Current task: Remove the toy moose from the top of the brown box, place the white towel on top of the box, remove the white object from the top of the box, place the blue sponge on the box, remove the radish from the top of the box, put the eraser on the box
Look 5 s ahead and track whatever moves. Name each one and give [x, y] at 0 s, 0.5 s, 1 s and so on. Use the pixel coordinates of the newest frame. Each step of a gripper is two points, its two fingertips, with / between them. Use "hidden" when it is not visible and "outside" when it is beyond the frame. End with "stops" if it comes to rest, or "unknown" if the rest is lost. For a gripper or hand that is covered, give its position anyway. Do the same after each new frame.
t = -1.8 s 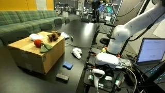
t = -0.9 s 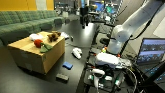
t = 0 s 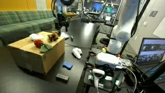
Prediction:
brown toy moose: [54, 36] [54, 36] [54, 36] [54, 36] [53, 36] [54, 35] [60, 34] [67, 32] [70, 37] [71, 45] [72, 53]
gripper: [67, 32]/[60, 34] [60, 31]/[53, 32] [56, 34]/[49, 36] [54, 34]/[47, 36] [54, 37]/[49, 39] [53, 37]/[51, 38] [53, 35]/[53, 35] [63, 32]/[62, 32] [72, 40]/[72, 40] [74, 49]/[73, 49] [72, 51]/[70, 52]

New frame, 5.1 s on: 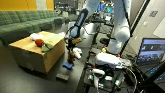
white towel: [77, 53] [77, 53] [77, 53] [77, 53] [77, 53] [77, 53] [77, 53] [77, 50] [74, 43] [65, 36] [58, 34]
gripper: [72, 51]/[70, 52] [75, 49]/[70, 51] [78, 48]/[74, 50] [80, 49]/[77, 52] [81, 51]/[78, 54] [80, 53]/[77, 56] [79, 54]/[78, 55] [79, 51]/[78, 52] [77, 43]/[76, 44] [68, 37]/[67, 37] [58, 34]/[57, 34]

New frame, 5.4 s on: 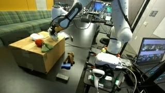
white plush toy: [37, 37] [37, 37] [37, 37] [37, 37] [37, 37] [37, 37] [37, 37] [37, 37] [37, 37] [36, 35] [38, 31]
gripper: [56, 35]/[55, 36] [56, 36]/[54, 37] [54, 31]/[48, 34] [49, 30]/[43, 33] [46, 34]/[40, 37] [43, 33]/[36, 34] [38, 33]/[31, 35] [39, 38]/[32, 40] [39, 38]/[34, 40] [37, 39]/[36, 39] [37, 32]/[37, 32]

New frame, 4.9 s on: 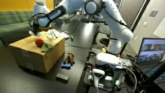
brown toy moose: [70, 58] [70, 58] [70, 58] [70, 58] [70, 58] [70, 58] [70, 58] [70, 58] [70, 57] [70, 55] [70, 55]
white plush toy: [36, 34] [44, 26] [62, 27] [74, 35] [75, 45] [75, 55] [74, 61] [72, 63] [71, 60] [71, 58] [72, 57]
blue sponge: [66, 66] [66, 66] [66, 66] [66, 66] [66, 66] [66, 66] [66, 66] [66, 66] [66, 64] [67, 60] [67, 58]
gripper: [37, 35]/[36, 35] [45, 27]/[44, 28] [63, 29]/[62, 29] [75, 36]/[75, 36] [82, 48]/[81, 49] [77, 57]/[76, 57] [76, 64]/[76, 65] [73, 64]/[72, 65] [71, 62]/[71, 62] [71, 58]/[71, 58] [73, 57]/[70, 59]

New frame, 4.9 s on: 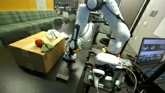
white plush toy: [72, 57] [73, 58] [73, 58] [73, 58] [73, 58] [73, 58] [73, 58] [74, 58] [74, 58] [74, 58] [75, 59]
blue sponge: [67, 58] [66, 59] [66, 59] [66, 59] [66, 59] [66, 59] [66, 59] [66, 59] [67, 59] [67, 59] [68, 61]
gripper: [72, 57]/[70, 58] [74, 56]/[70, 59] [73, 57]/[70, 61] [71, 60]/[68, 65] [69, 61]/[67, 65] [67, 60]/[65, 65] [67, 58]/[65, 62] [69, 58]/[67, 63] [68, 60]/[67, 62] [67, 62]/[67, 62] [72, 66]/[72, 66]

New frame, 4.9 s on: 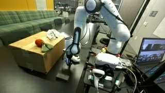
gripper: [70, 65]/[70, 65] [74, 68]/[74, 68] [69, 62]/[69, 63] [70, 56]/[67, 59] [73, 57]/[68, 60] [73, 58]/[68, 62] [72, 60]/[67, 63] [72, 60]/[66, 63] [71, 61]/[66, 63] [71, 61]/[66, 63] [69, 61]/[66, 63]

